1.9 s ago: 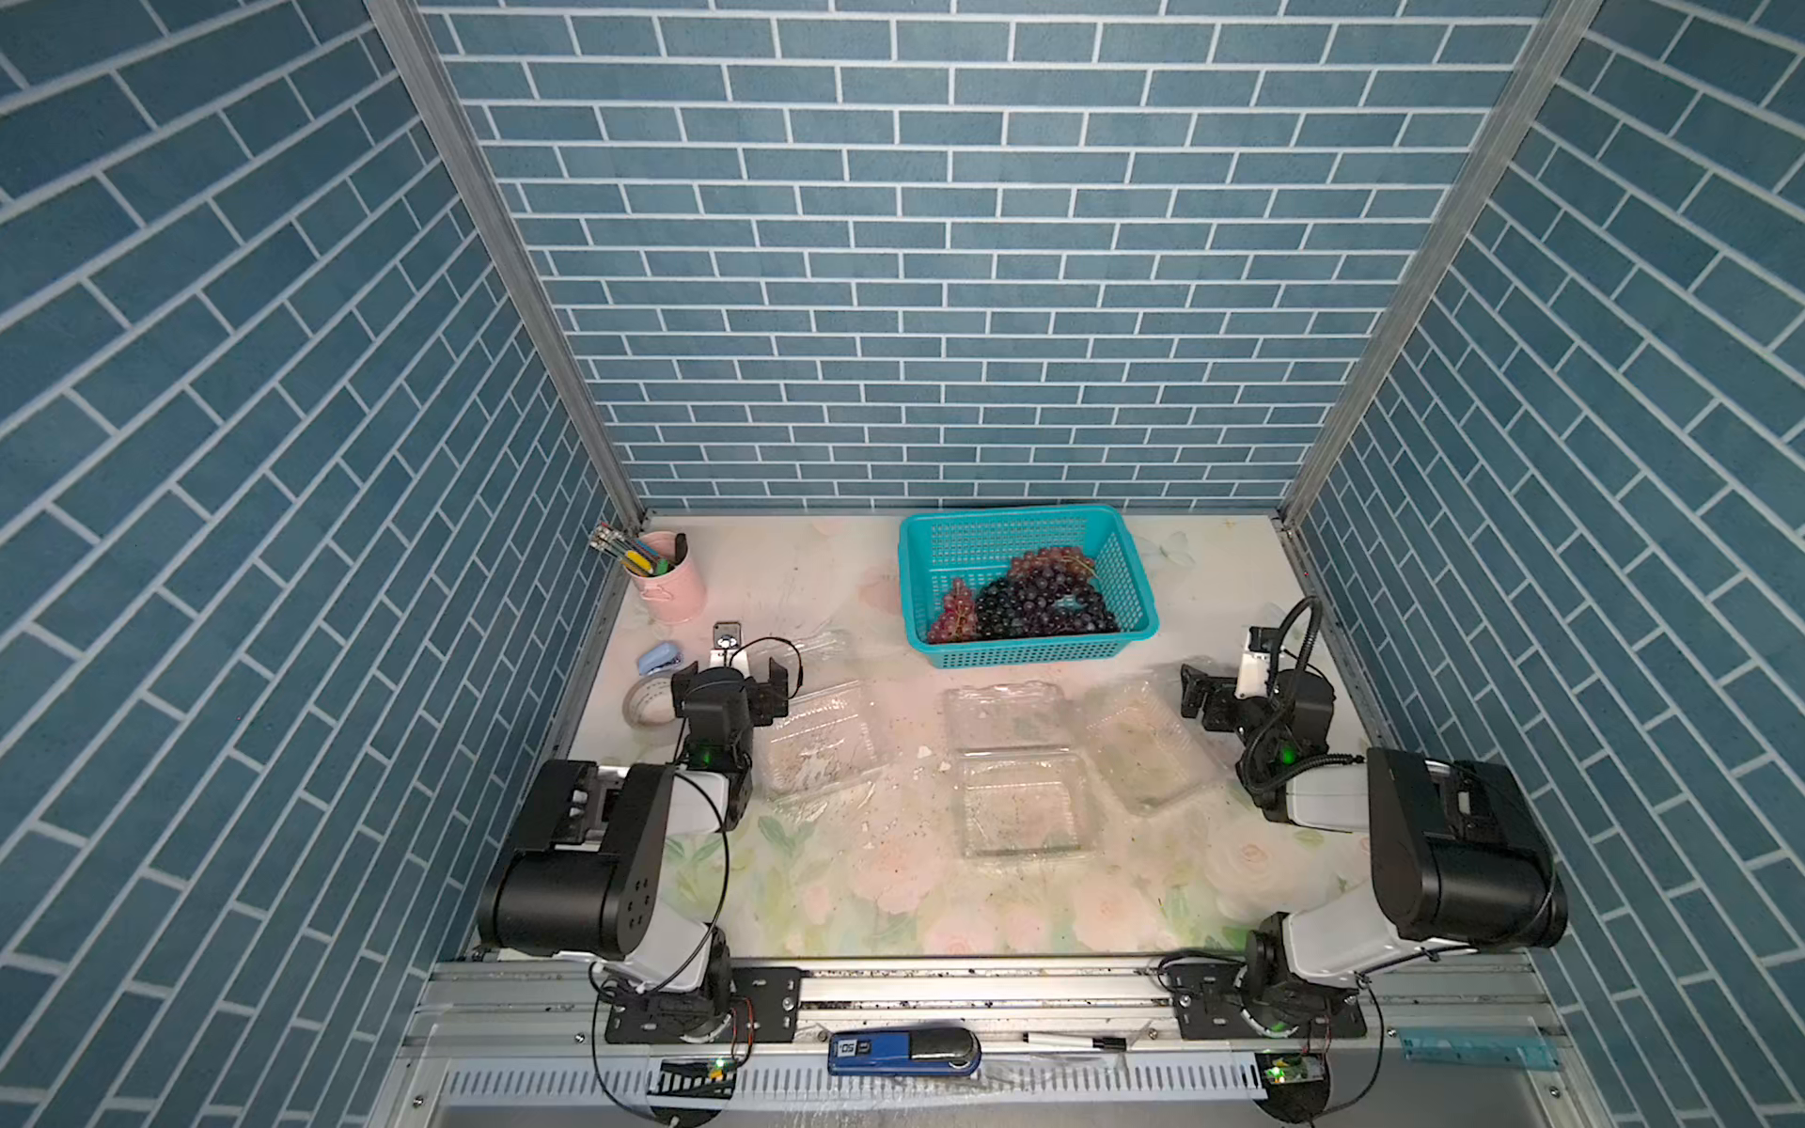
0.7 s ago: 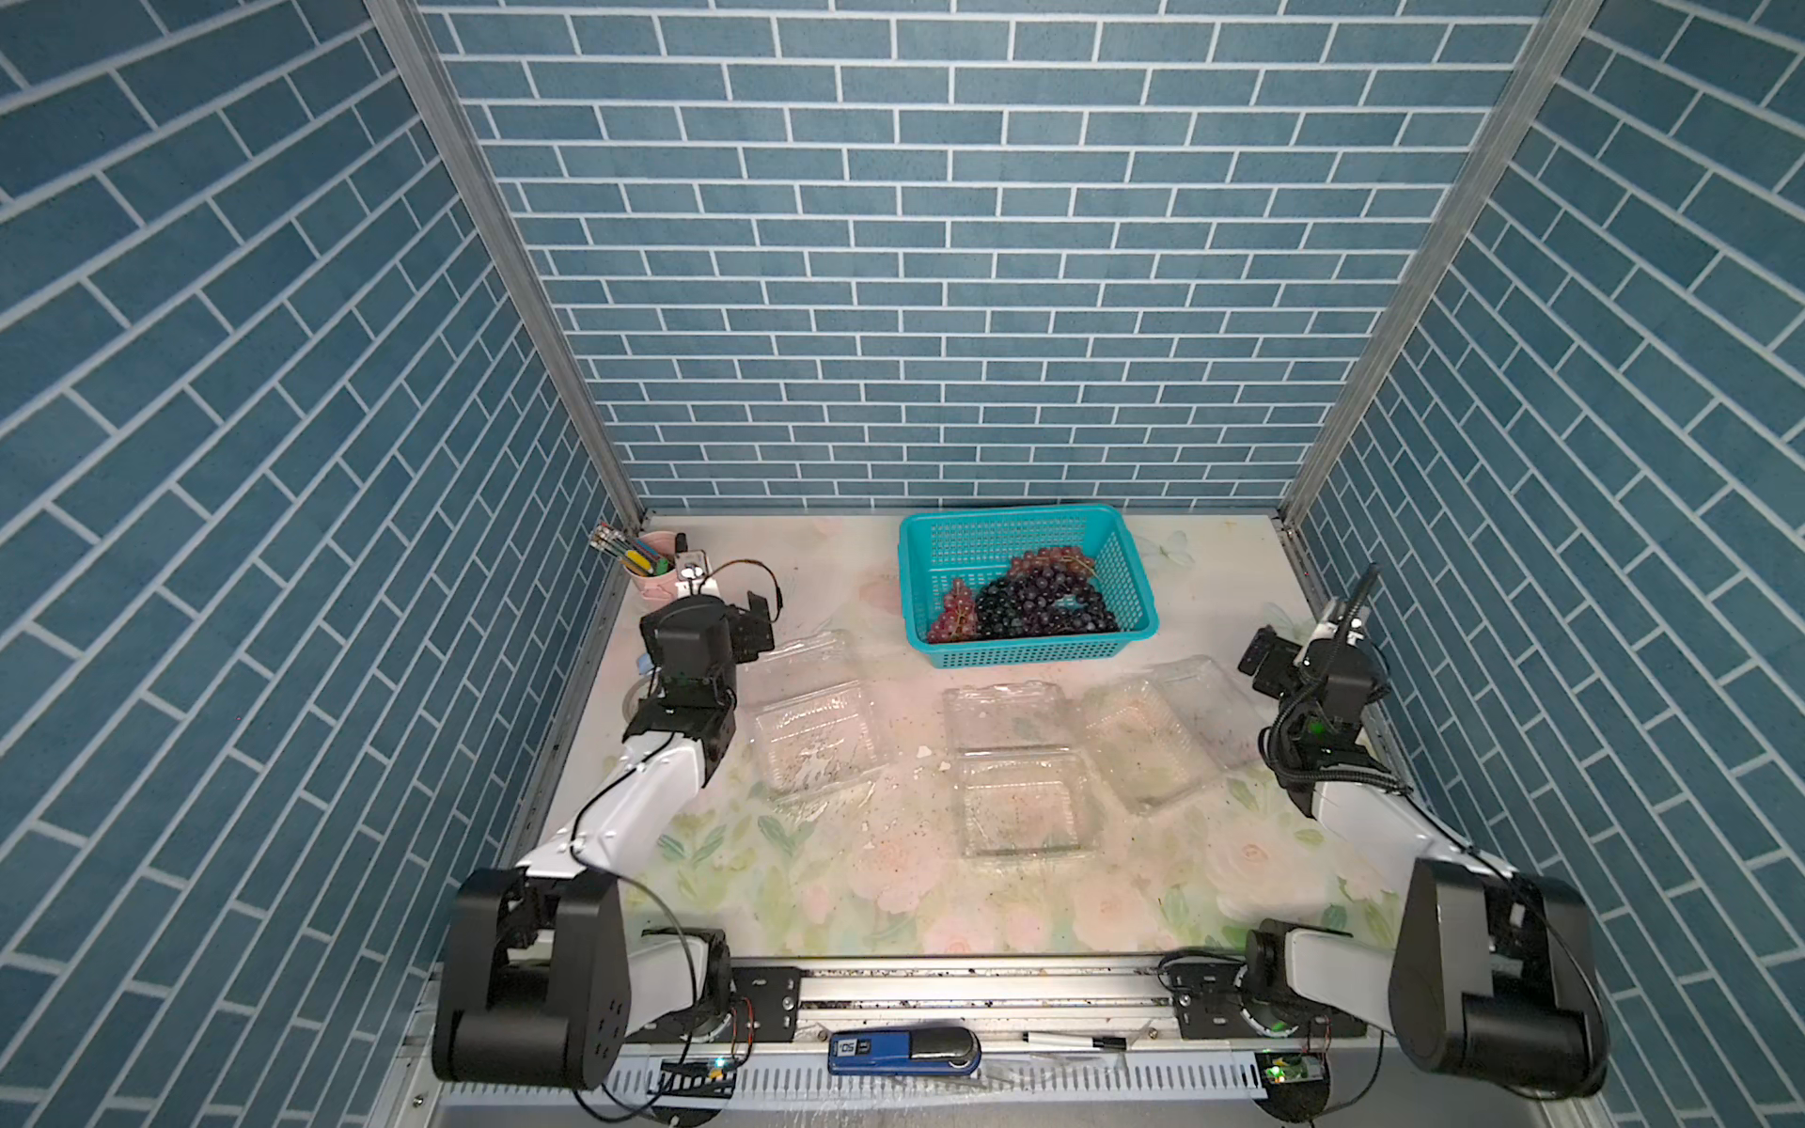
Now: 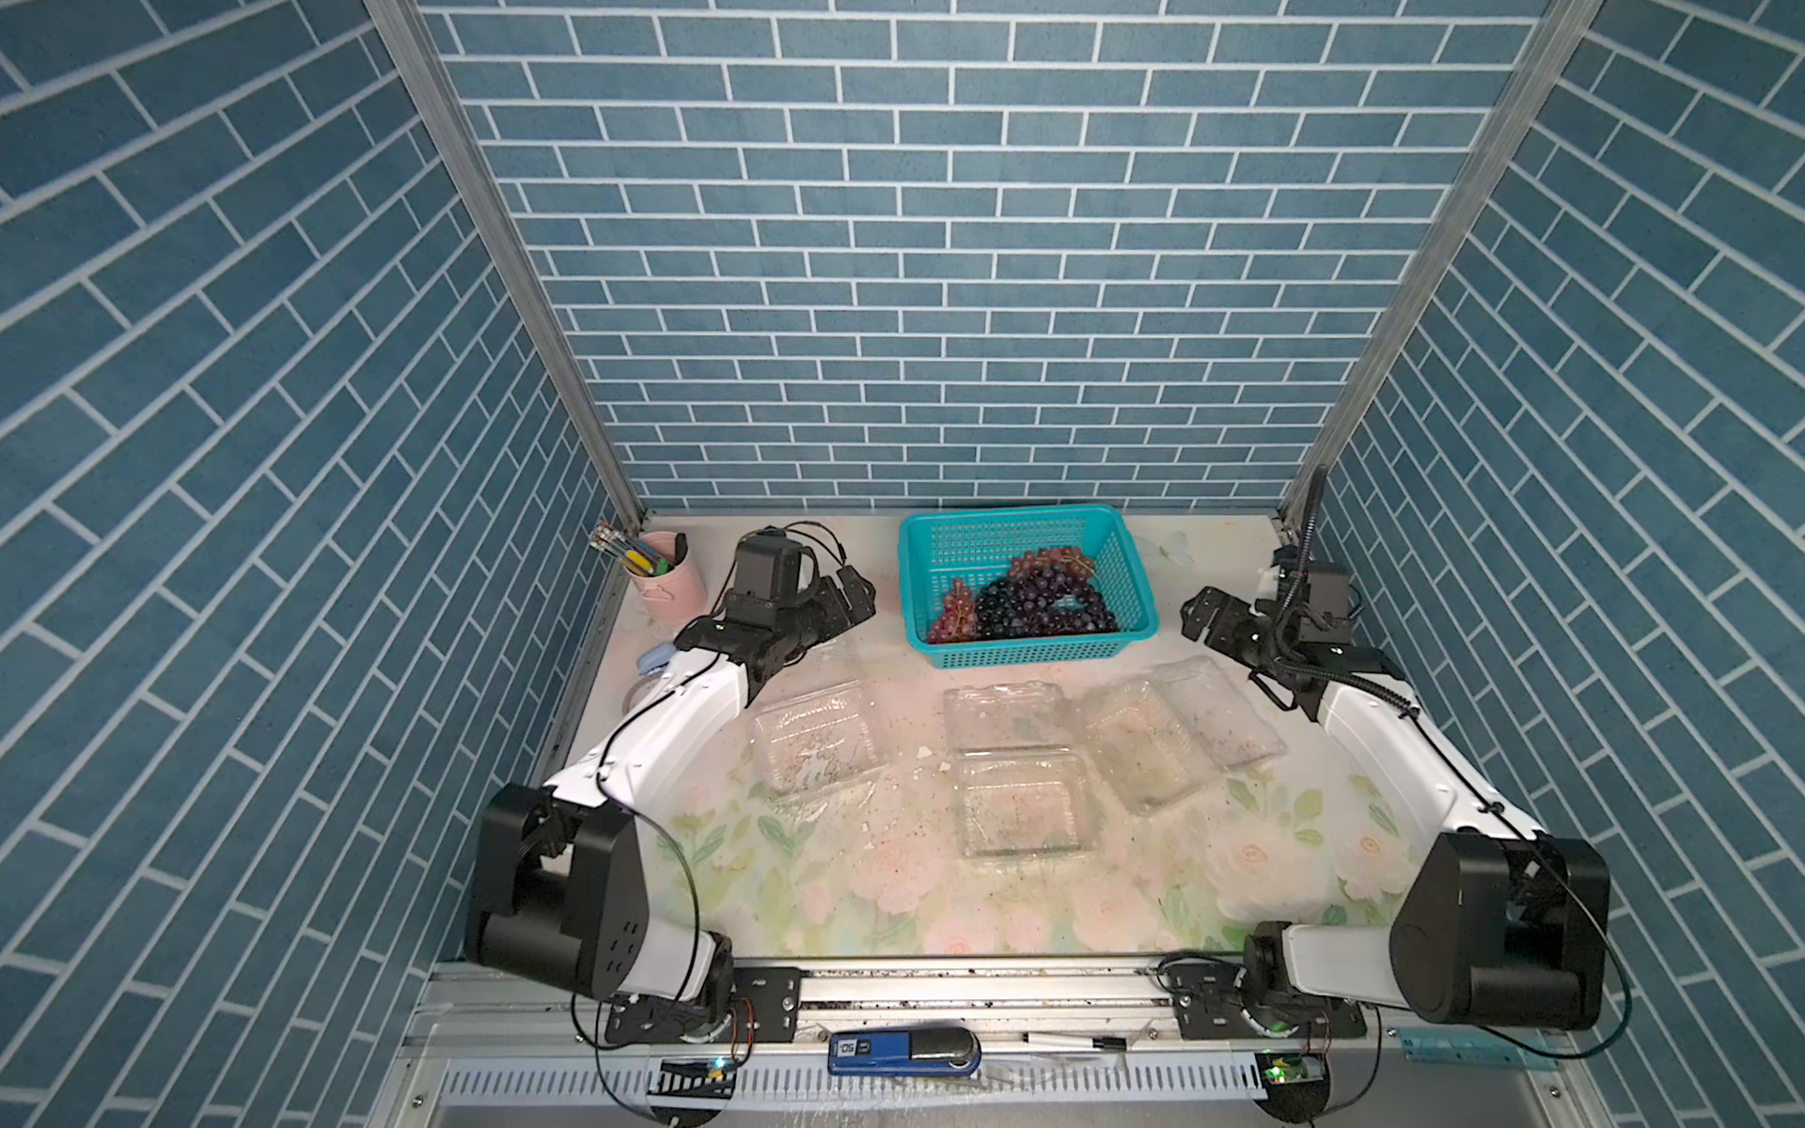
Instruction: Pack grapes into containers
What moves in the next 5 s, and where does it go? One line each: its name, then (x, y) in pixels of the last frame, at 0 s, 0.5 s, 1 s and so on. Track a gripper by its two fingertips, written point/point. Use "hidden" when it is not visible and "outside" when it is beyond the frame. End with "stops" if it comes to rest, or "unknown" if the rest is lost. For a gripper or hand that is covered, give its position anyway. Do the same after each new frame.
teal plastic basket: (1027, 581) (1027, 581) (1027, 581) (1027, 581) (1027, 581) (1052, 572) (1070, 567) stops
black grape bunch: (1007, 606) (1007, 606) (1007, 606) (1007, 606) (1007, 606) (1031, 596) (1047, 590) stops
red grape bunch: (956, 612) (956, 612) (956, 612) (956, 612) (956, 612) (981, 598) (999, 589) stops
large dark purple grape bunch: (1063, 589) (1063, 589) (1063, 589) (1063, 589) (1063, 589) (1089, 584) (1106, 581) stops
robot's left gripper: (817, 620)/(873, 589) (912, 590)/(957, 555) (938, 566)/(981, 533) (903, 530)/(961, 508) (882, 610)/(931, 579) (942, 571)/(987, 539) (933, 553)/(986, 529) (876, 586)/(933, 562) (889, 621)/(942, 595) (900, 628)/(954, 603) (899, 631)/(953, 606)
robot's right gripper: (1185, 608)/(1244, 637) (1114, 588)/(1168, 610) (1108, 580)/(1160, 602) (1114, 574)/(1168, 597) (1106, 582)/(1163, 602) (1113, 582)/(1168, 604) (1171, 541)/(1235, 564) (1039, 560)/(1086, 564) (1026, 607)/(1063, 609) (1035, 598)/(1045, 600) (1054, 558)/(1061, 560)

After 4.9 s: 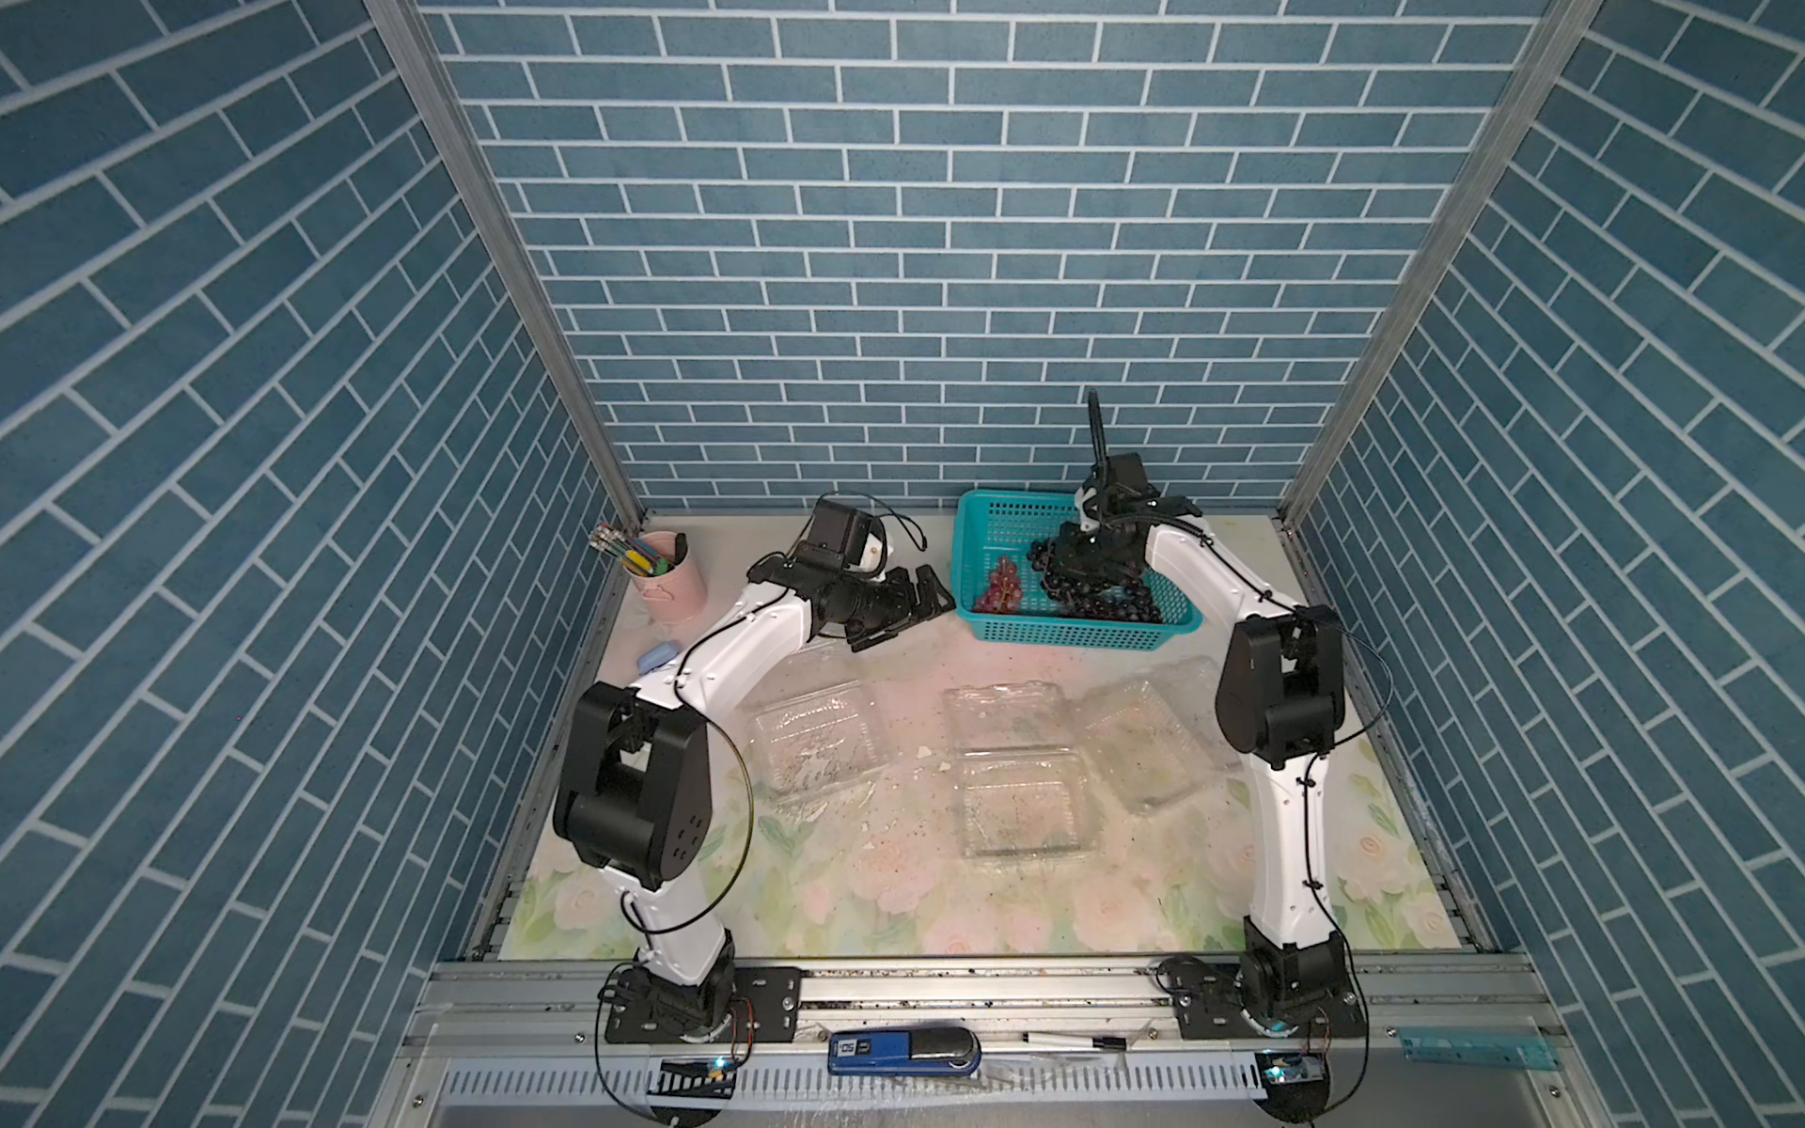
black grape bunch: (1058, 570) (1053, 624) (1048, 679) (1043, 733) (1029, 781) (1027, 795) (1017, 772) (1010, 753) stops
clear clamshell container: (1015, 767) (1015, 767) (1015, 767) (1015, 767) (1015, 759) (1018, 761) (1007, 741) (998, 725) stops
robot's left gripper: (899, 630)/(954, 604) (887, 621)/(942, 596) (867, 656)/(921, 627) (865, 688)/(918, 658) (872, 694)/(925, 665) (873, 696)/(926, 666) (875, 700)/(928, 670) (875, 699)/(929, 670) (897, 635)/(950, 608) (930, 590)/(980, 562) (935, 604)/(982, 574)
robot's right gripper: (1052, 565)/(1060, 567) (1059, 547)/(1065, 549) (1052, 587)/(1058, 588) (1059, 734)/(1064, 733) (1046, 795)/(1051, 793) (1042, 810)/(1047, 809) (1012, 753)/(1025, 748) (1028, 732)/(1058, 720) (1059, 561)/(1115, 560) (1059, 535)/(1103, 544) (986, 581)/(1021, 586)

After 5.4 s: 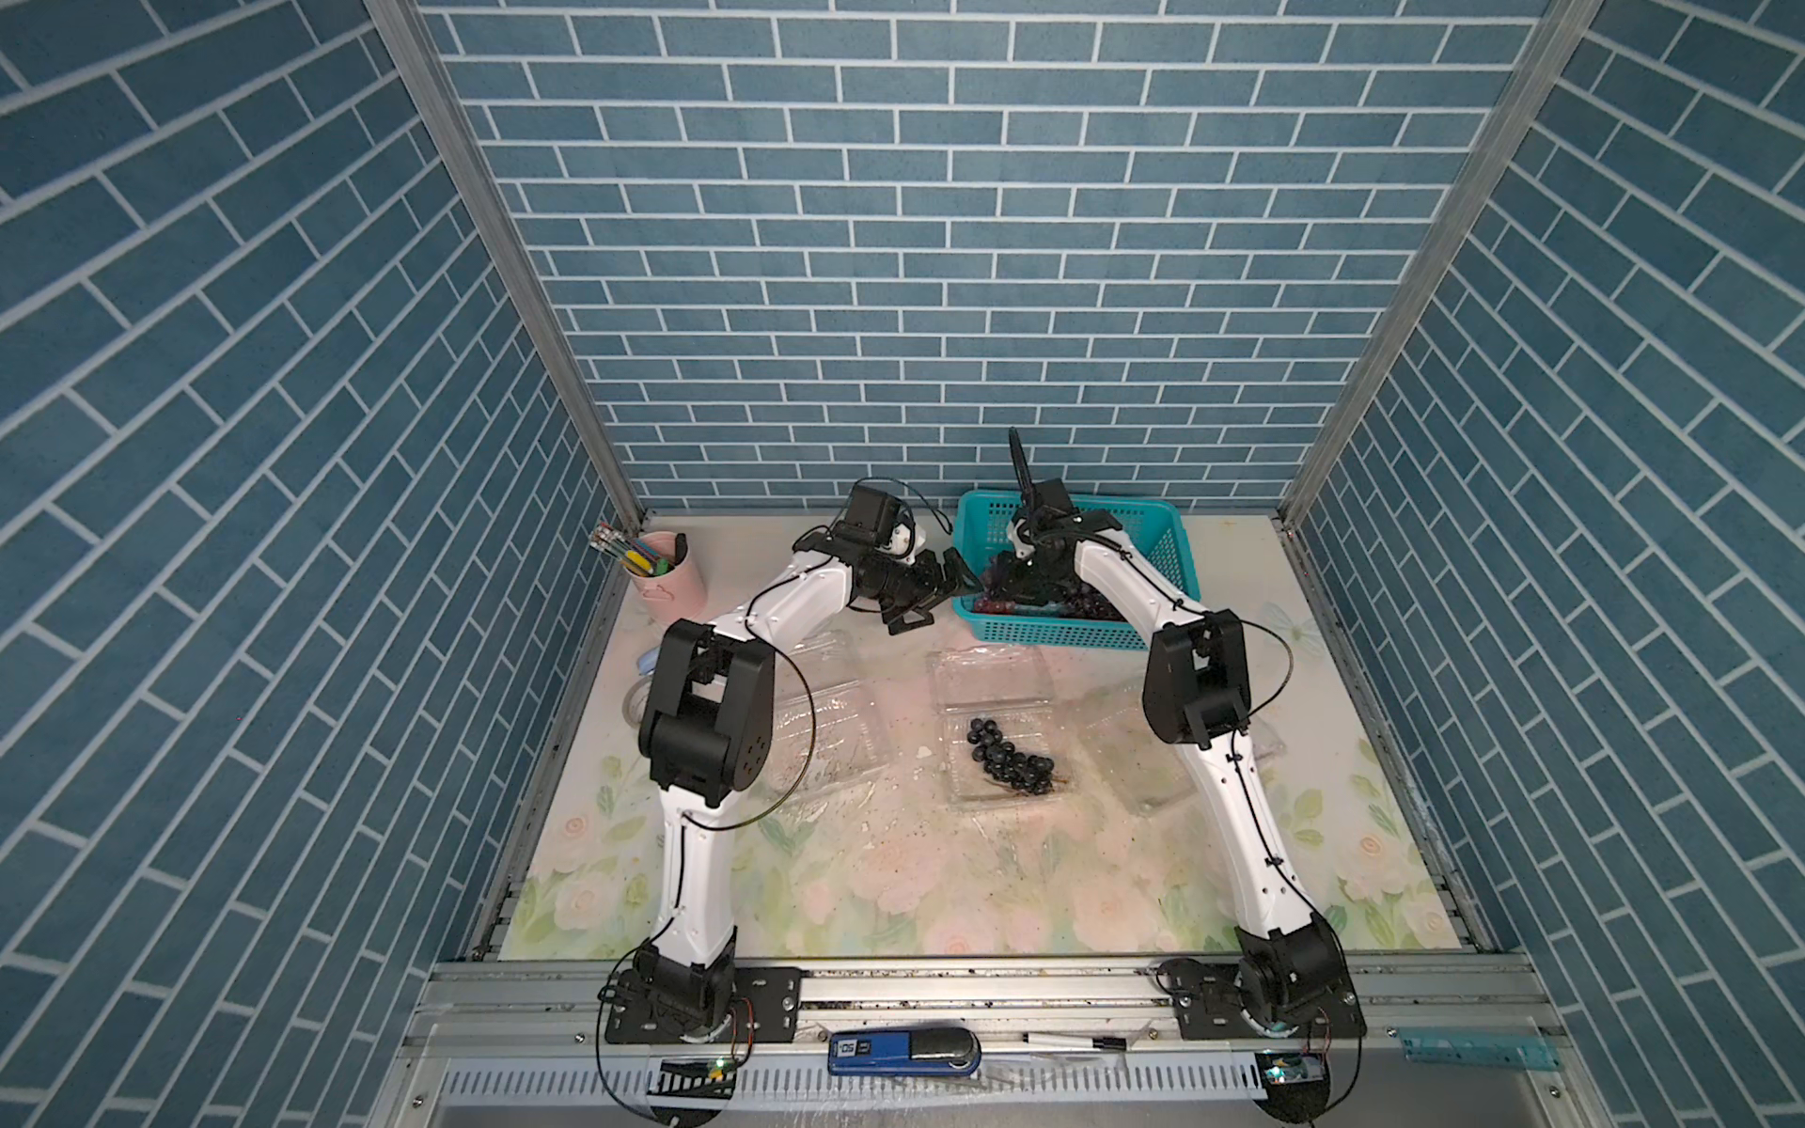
red grape bunch: (1001, 589) (1012, 567) (1027, 539) (1031, 621) (1036, 703) (1031, 742) (1021, 750) stops
robot's left gripper: (934, 617)/(981, 587) (932, 596)/(980, 566) (924, 592)/(973, 562) (906, 637)/(953, 604) (897, 665)/(944, 632) (898, 706)/(942, 668) stops
robot's right gripper: (988, 596)/(1005, 599) (1008, 563)/(1018, 566) (1031, 533)/(1042, 536) (1026, 657)/(1037, 656) (1042, 723)/(1053, 720) (1033, 747)/(1044, 742) (1019, 749)/(1035, 738) (1022, 725)/(1053, 704) (1013, 749)/(1053, 728) (988, 772)/(1026, 758) (990, 747)/(1031, 732)

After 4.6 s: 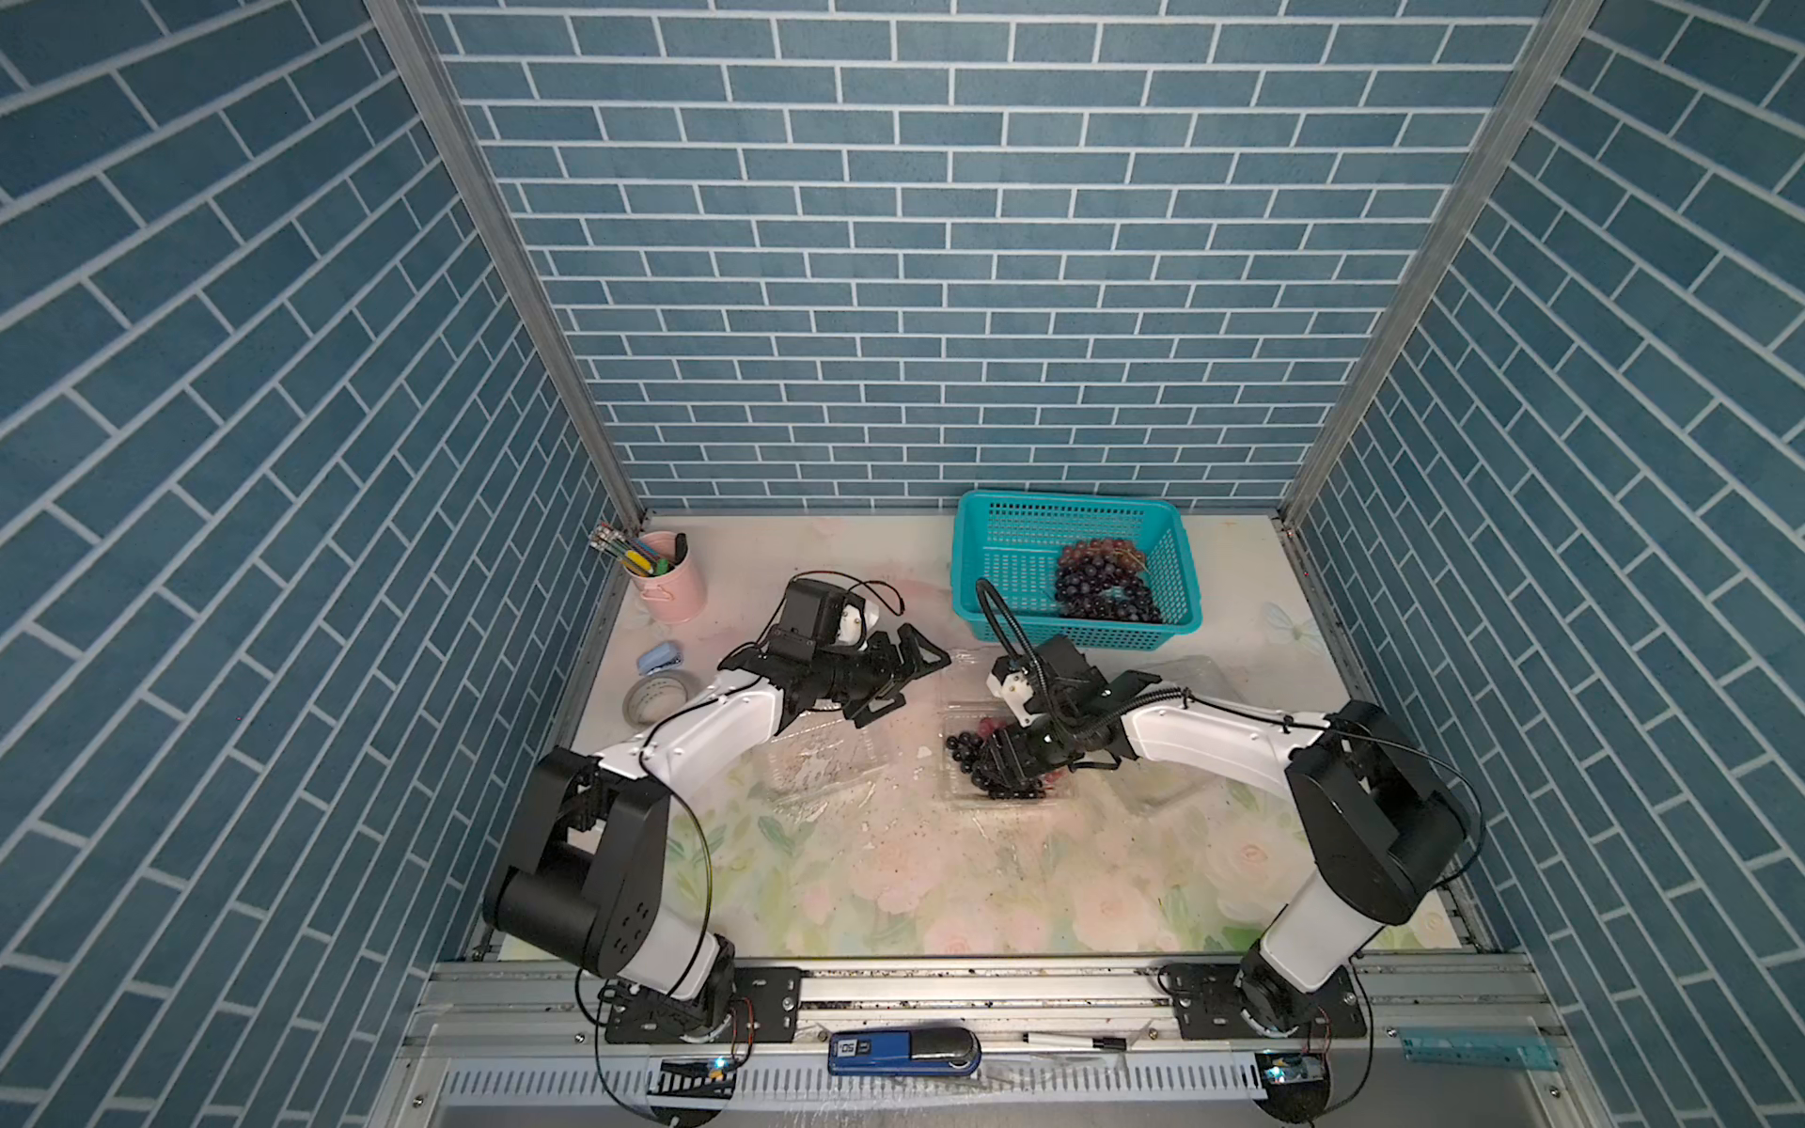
robot's right gripper: (983, 770)/(1020, 757) (995, 731)/(1037, 715) (1038, 759)/(1085, 747) (1020, 763)/(1067, 757) (1003, 765)/(1048, 761) (989, 765)/(1034, 762) (972, 762)/(1017, 760) (984, 742)/(1032, 736) (1010, 754)/(1066, 748) (993, 755)/(1048, 751) (987, 754)/(1042, 750)

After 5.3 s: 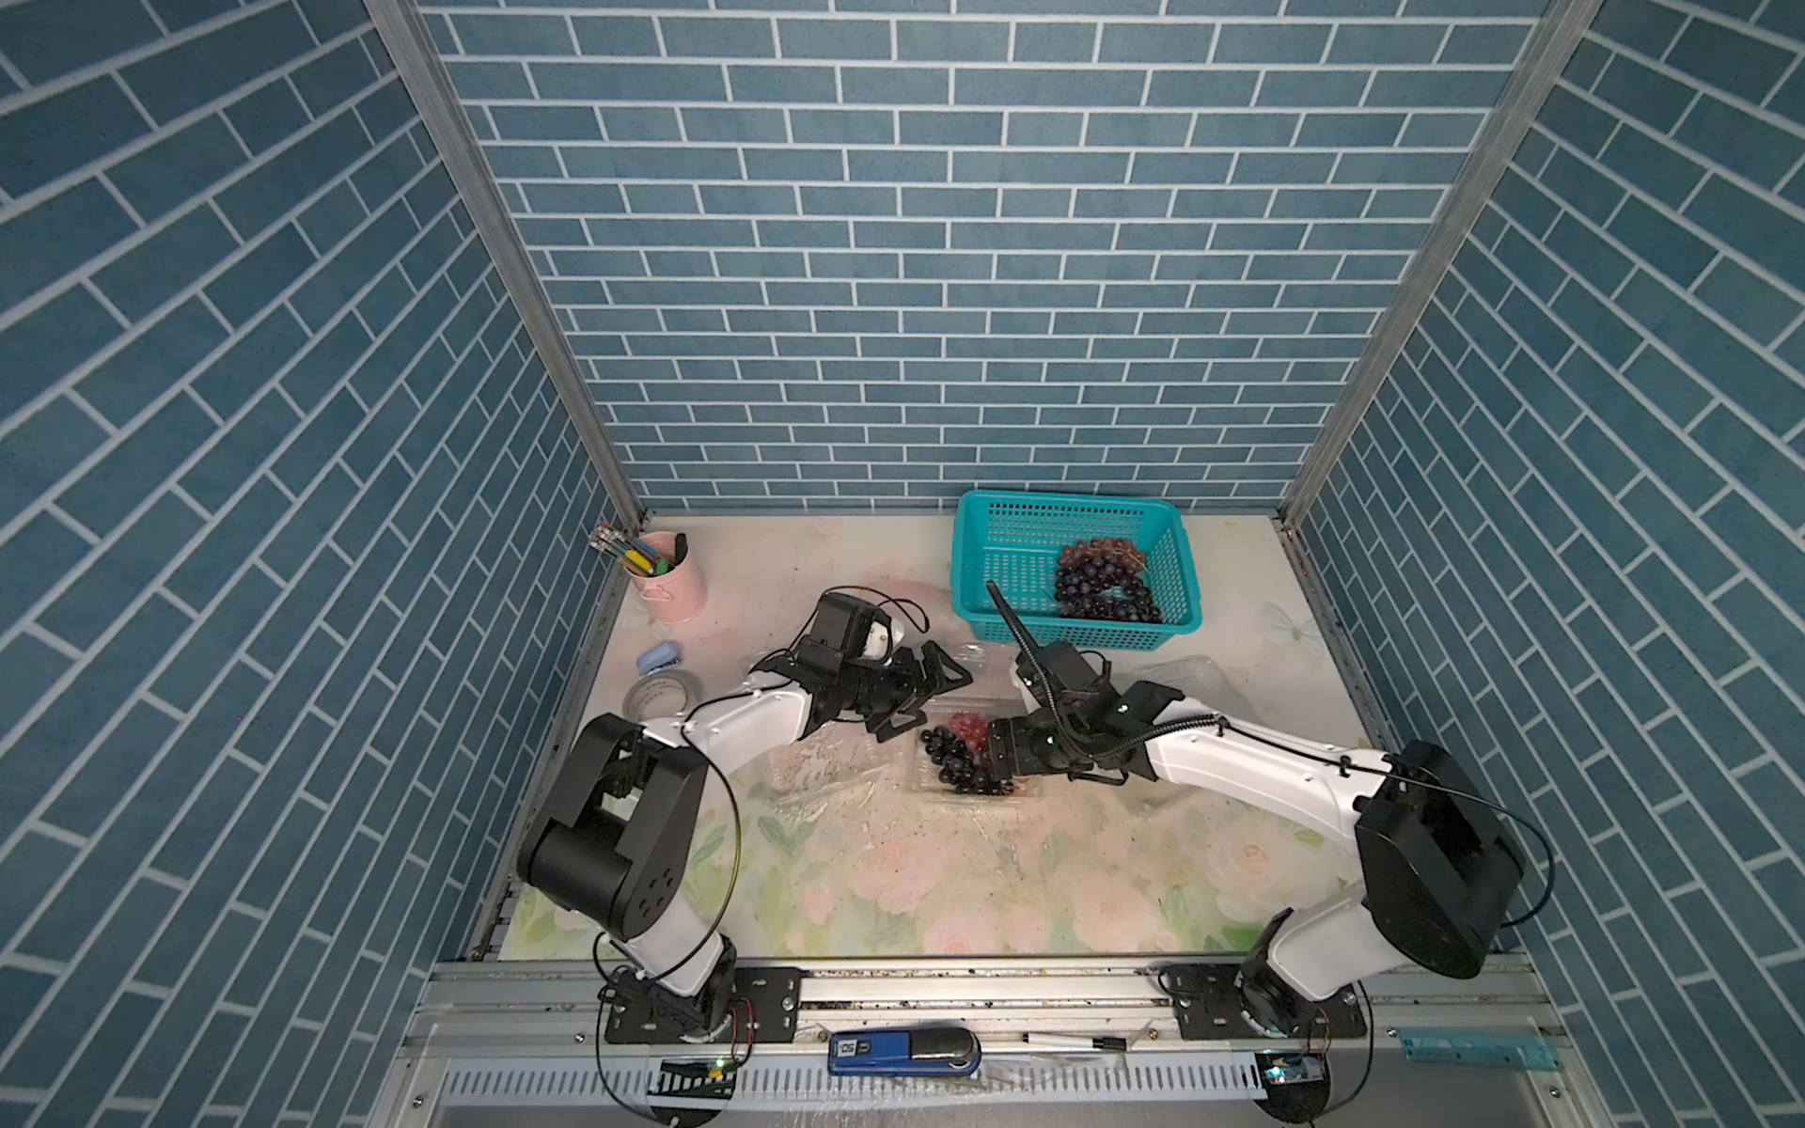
robot's right gripper: (983, 757)/(1036, 752) (973, 759)/(1027, 753) (964, 763)/(1018, 757) (960, 764)/(1013, 758) (959, 741)/(1014, 731) (985, 769)/(1041, 759) (970, 784)/(1025, 772) (966, 788)/(1021, 777) (970, 745)/(1035, 734) (1007, 762)/(1057, 761) (1021, 747)/(1047, 748)

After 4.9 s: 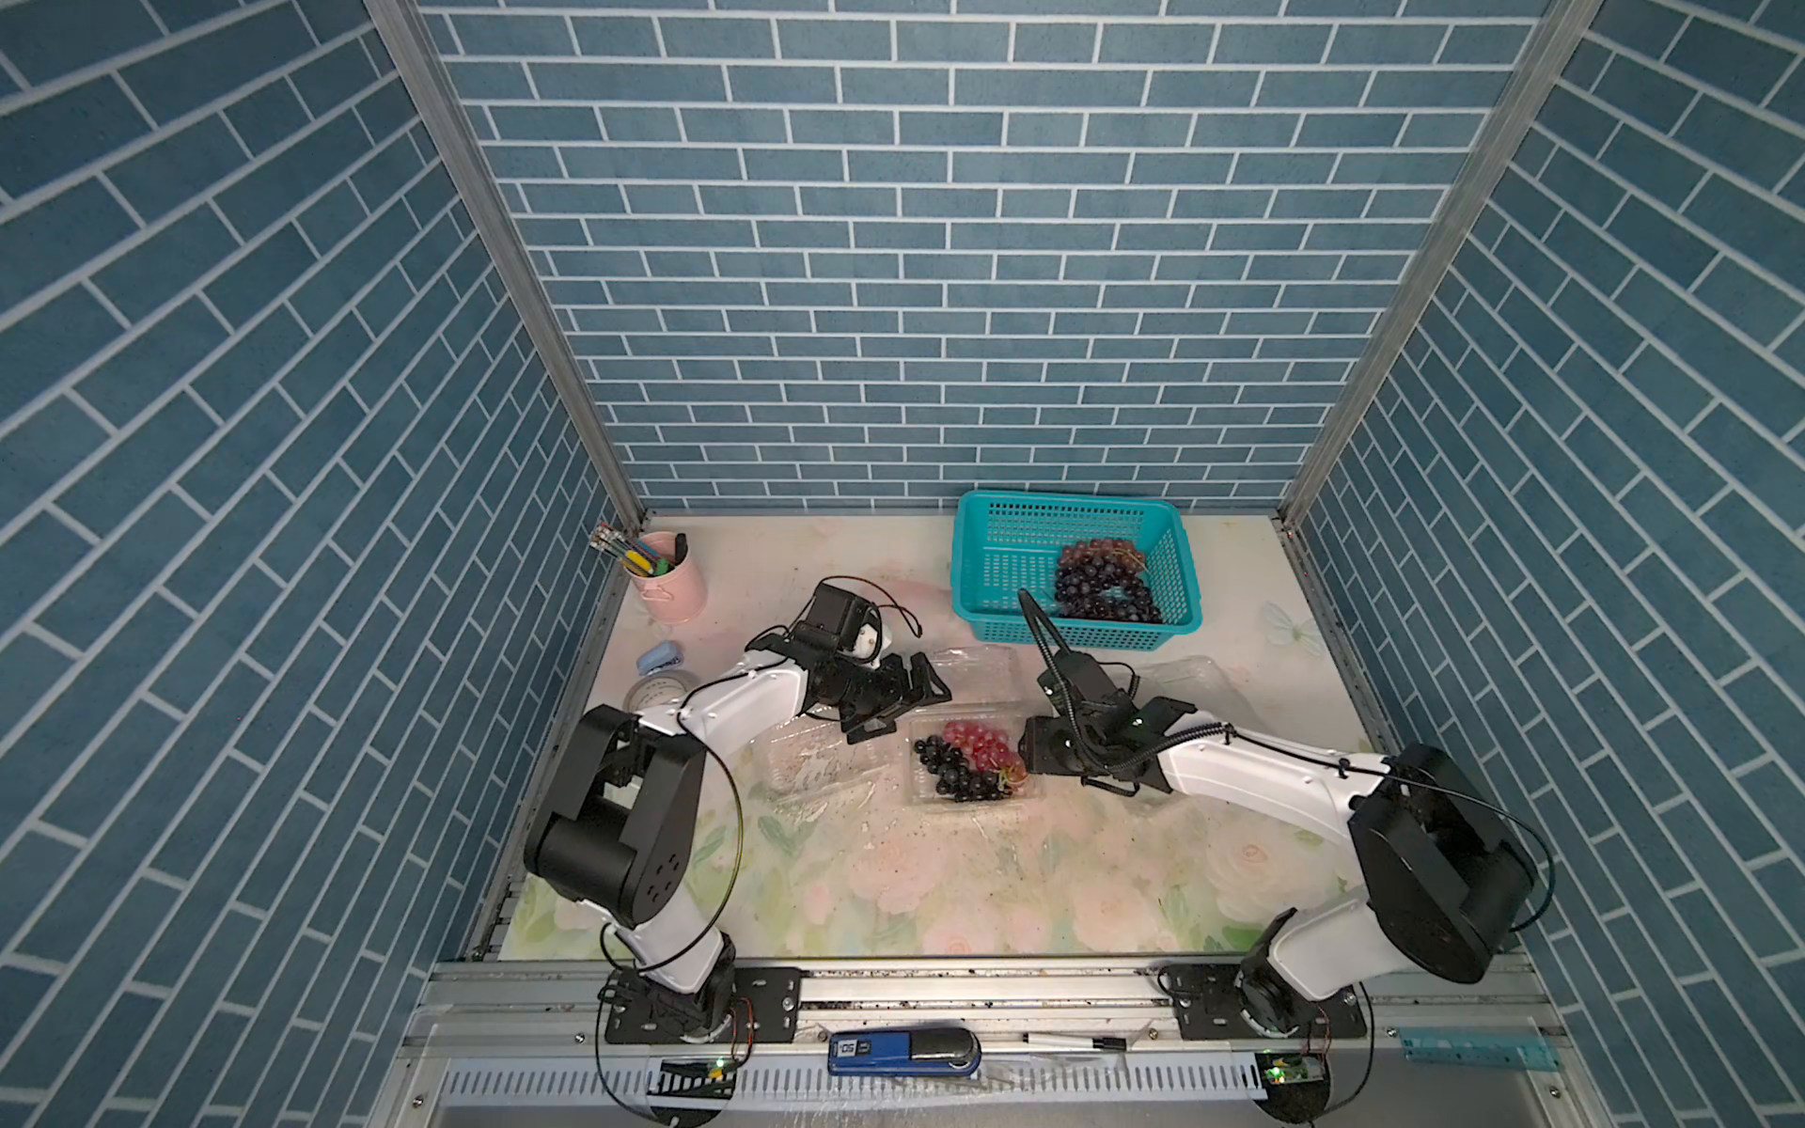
black grape bunch: (956, 770) (951, 770) (947, 766) (944, 763) (940, 757) stops
red grape bunch: (981, 747) (973, 744) (971, 741) (969, 738) (962, 731) (948, 719) stops
clear clamshell container: (967, 728) (956, 725) (950, 721) (946, 714) (937, 704) (922, 696) stops
robot's left gripper: (897, 726)/(949, 696) (877, 728)/(929, 698) (884, 714)/(935, 682) (900, 711)/(943, 675) (895, 699)/(937, 663) (871, 691)/(913, 655) (866, 688)/(908, 652) (865, 684)/(907, 650) (862, 687)/(906, 654) (859, 674)/(903, 643) (896, 677)/(943, 648)
robot's right gripper: (1021, 747)/(1052, 749) (1000, 725)/(1017, 722) (990, 710)/(1013, 703) (988, 711)/(1018, 703) (963, 700)/(989, 692) (948, 691)/(972, 680) (946, 684)/(977, 669) (974, 700)/(1021, 694) (973, 745)/(1020, 756) (954, 731)/(999, 741) (975, 716)/(1015, 731)

